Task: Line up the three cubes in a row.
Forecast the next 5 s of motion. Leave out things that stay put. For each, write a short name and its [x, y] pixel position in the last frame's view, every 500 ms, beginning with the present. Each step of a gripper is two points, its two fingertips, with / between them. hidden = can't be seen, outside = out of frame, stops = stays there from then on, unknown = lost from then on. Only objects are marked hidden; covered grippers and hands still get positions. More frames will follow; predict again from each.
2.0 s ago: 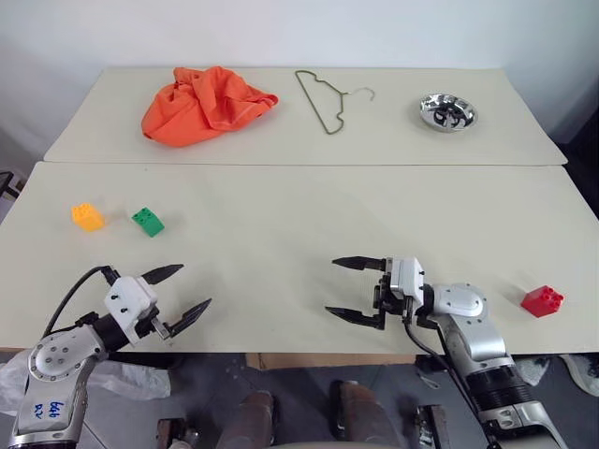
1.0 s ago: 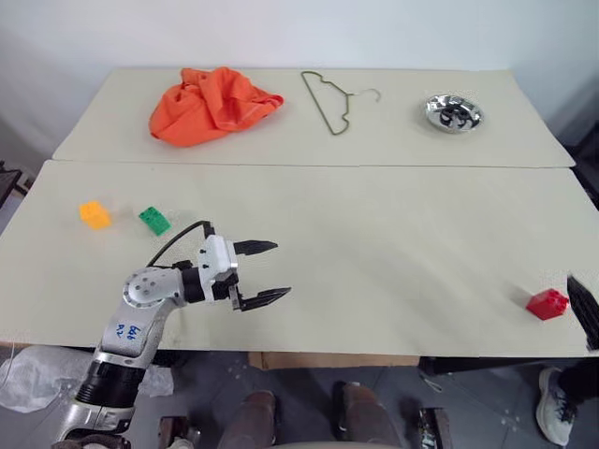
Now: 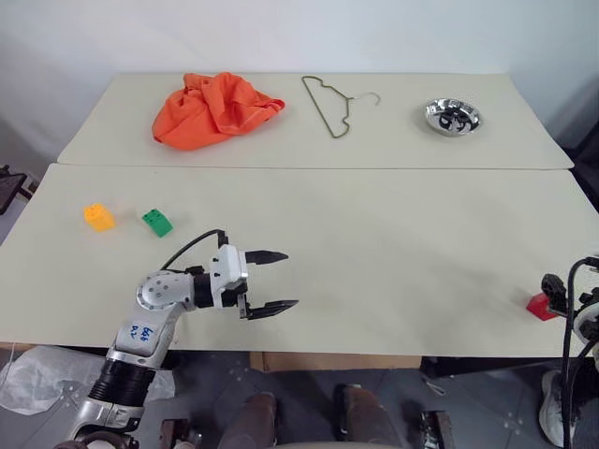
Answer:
red toy block: [547, 305] [545, 303] [486, 289] [394, 277] [339, 271] stops
green toy block: [157, 223] [155, 223] [151, 224] [147, 224] [146, 223] [147, 223] [147, 224] [156, 220] [158, 219] [166, 224] [218, 242]
yellow toy block: [99, 217] [97, 219] [92, 220] [87, 219] [85, 219] [86, 218] [86, 219] [96, 214] stops
left gripper: [288, 256]/[299, 301] [284, 258]/[293, 304] [267, 265]/[280, 311] [239, 272]/[260, 311] [218, 274]/[246, 309] [177, 281]/[211, 306] [64, 303]/[114, 299] [89, 262]/[138, 253] [133, 226]/[173, 218] [152, 225]/[186, 218] [207, 236]/[226, 243]
right gripper: [588, 268]/[546, 278] [564, 287]/[529, 301] [491, 281]/[473, 296] [396, 269]/[390, 288] [339, 259]/[341, 284] [349, 248]/[354, 287] [381, 237]/[377, 282] [381, 230]/[370, 274] [379, 221]/[365, 268] [379, 228]/[364, 274] [395, 230]/[379, 276]

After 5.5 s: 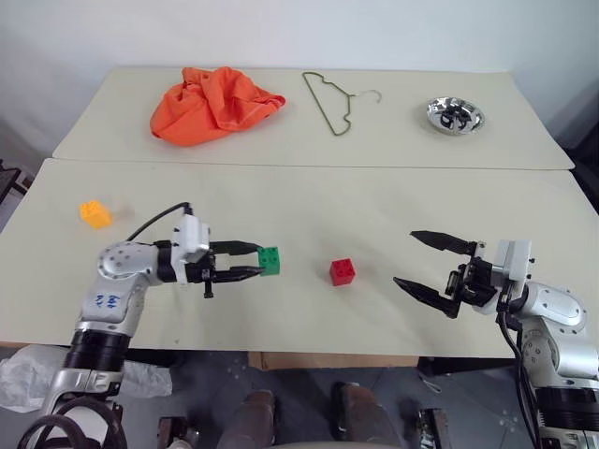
green toy block: [269, 261] [280, 271] [281, 275] [281, 275] [282, 275] [279, 275] [279, 275] [278, 275] stops
yellow toy block: [95, 214] [97, 214] [97, 213] [97, 213] [98, 212] [93, 214] [95, 213] [132, 230] [223, 271] stops
left gripper: [263, 248]/[266, 269] [276, 258]/[277, 278] [241, 265]/[247, 284] [146, 281]/[171, 280] [51, 296]/[95, 276] [53, 243]/[101, 228] [78, 212]/[115, 204] [127, 225]/[142, 226] [231, 258]/[234, 281] [230, 254]/[231, 276] [225, 254]/[224, 297]
right gripper: [410, 233]/[393, 279] [410, 243]/[393, 288] [402, 244]/[386, 291] [383, 238]/[370, 287] [363, 231]/[355, 284] [357, 235]/[349, 286] [353, 233]/[343, 285] [356, 235]/[345, 286] [362, 237]/[350, 286] [376, 242]/[360, 291] [372, 240]/[359, 291]

